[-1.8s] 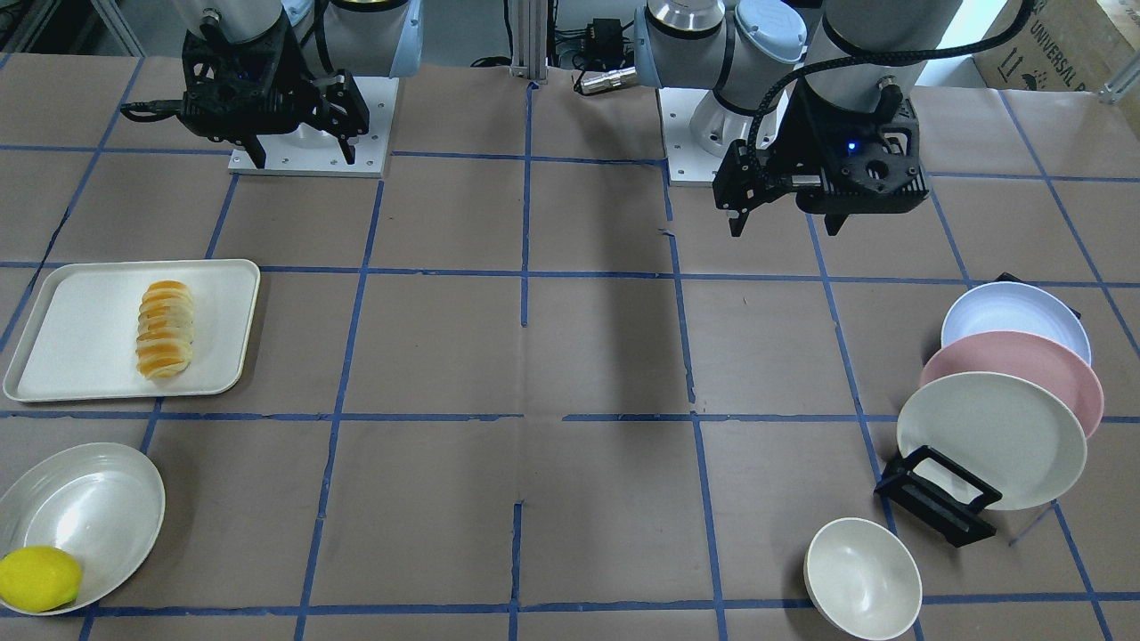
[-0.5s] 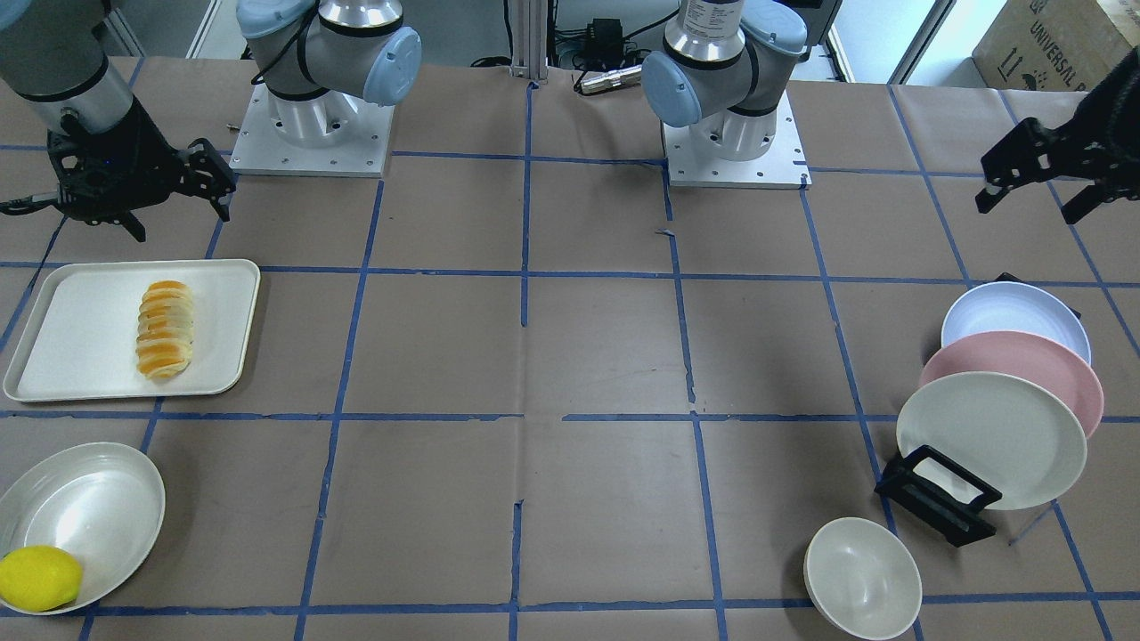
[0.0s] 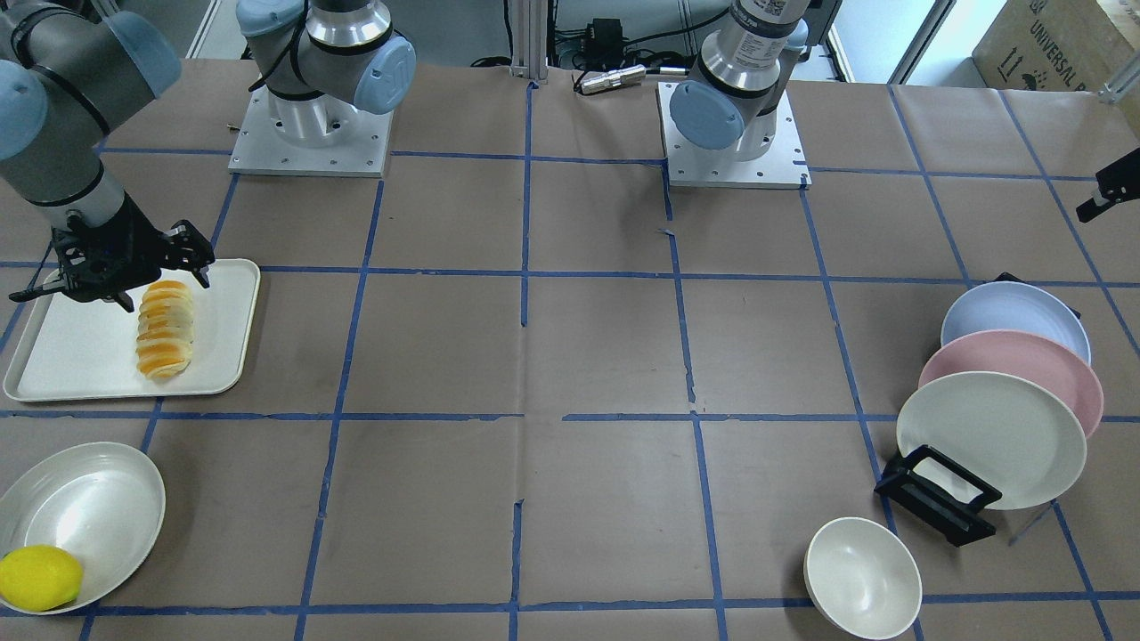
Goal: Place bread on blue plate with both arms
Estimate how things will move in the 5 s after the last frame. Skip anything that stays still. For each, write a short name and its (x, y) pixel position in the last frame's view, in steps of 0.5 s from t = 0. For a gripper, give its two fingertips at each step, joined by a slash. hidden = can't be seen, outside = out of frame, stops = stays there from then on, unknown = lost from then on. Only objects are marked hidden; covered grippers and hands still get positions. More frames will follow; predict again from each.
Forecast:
golden bread loaf: (164, 329) (164, 329) (164, 329) (164, 328) (169, 302) (179, 264) (233, 218) (286, 172) (313, 150) stops
blue plate: (1015, 335) (1015, 335) (1015, 335) (1015, 335) (1014, 332) (1013, 329) (1025, 315) (1038, 301) (1049, 251) (993, 221) (870, 238)
robot's left gripper: outside/(1081, 218) outside/(1098, 267) (1127, 337)/(1081, 314) (1106, 369)/(1062, 346) (1076, 377)/(1049, 362) (1080, 378)/(1071, 373) (1095, 372)/(1093, 371) (1112, 351)/(1110, 350) (1134, 284)/(1132, 283) (1126, 235)/(1124, 234) (1000, 263)/(998, 261)
robot's right gripper: (205, 286)/(135, 308) (191, 317)/(124, 340) (192, 328)/(129, 350) (167, 336)/(152, 341) (146, 324)/(139, 326) (177, 268)/(170, 269) (212, 193)/(204, 194) (292, 160)/(284, 161) (311, 154)/(304, 156) stops

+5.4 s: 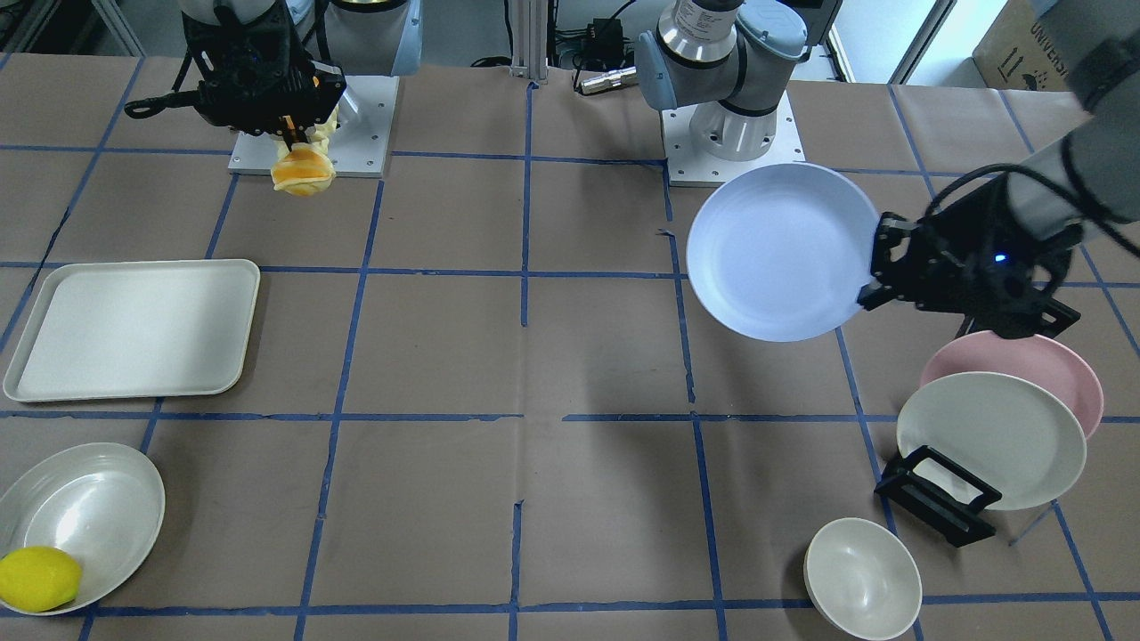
golden bread loaf: (310, 146) (311, 147) (311, 148) (312, 150) (348, 192) (386, 236) (436, 303) (491, 376) (518, 414) (525, 426) (525, 426)
blue plate: (784, 251) (697, 302) (610, 352) (524, 403) (526, 409) stops
robot's left gripper: (869, 299)/(867, 298) (702, 373)/(700, 371) (605, 423)/(603, 421) (581, 446)/(578, 443) (663, 459)/(617, 431) (795, 381)/(716, 350) (845, 294)/(756, 276) (817, 265)/(730, 246) (815, 265)/(728, 246) (814, 266)/(728, 247) (824, 251)/(736, 237)
robot's right gripper: (306, 150)/(298, 152) (304, 151)/(297, 152) (305, 152)/(298, 154) (309, 155)/(302, 157) (310, 157)/(303, 159) (367, 220)/(359, 221) (453, 332)/(446, 334) (510, 391)/(504, 392) (524, 416)/(510, 418) (538, 414)/(481, 422) (440, 387)/(366, 403)

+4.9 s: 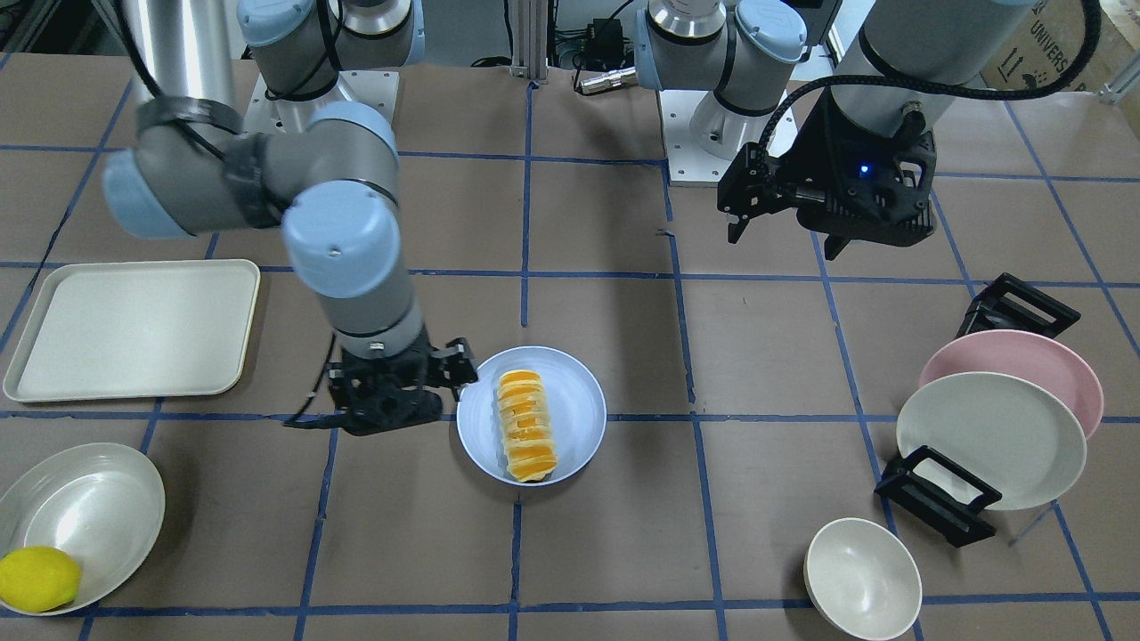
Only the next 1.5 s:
robot's left gripper: (822, 254)/(735, 238) (836, 237)/(746, 232) (844, 236)/(754, 232) (845, 236)/(755, 232)
robot's right gripper: (460, 393)/(388, 408) (320, 294)/(241, 311) (287, 195)/(201, 214) (284, 160)/(198, 180)

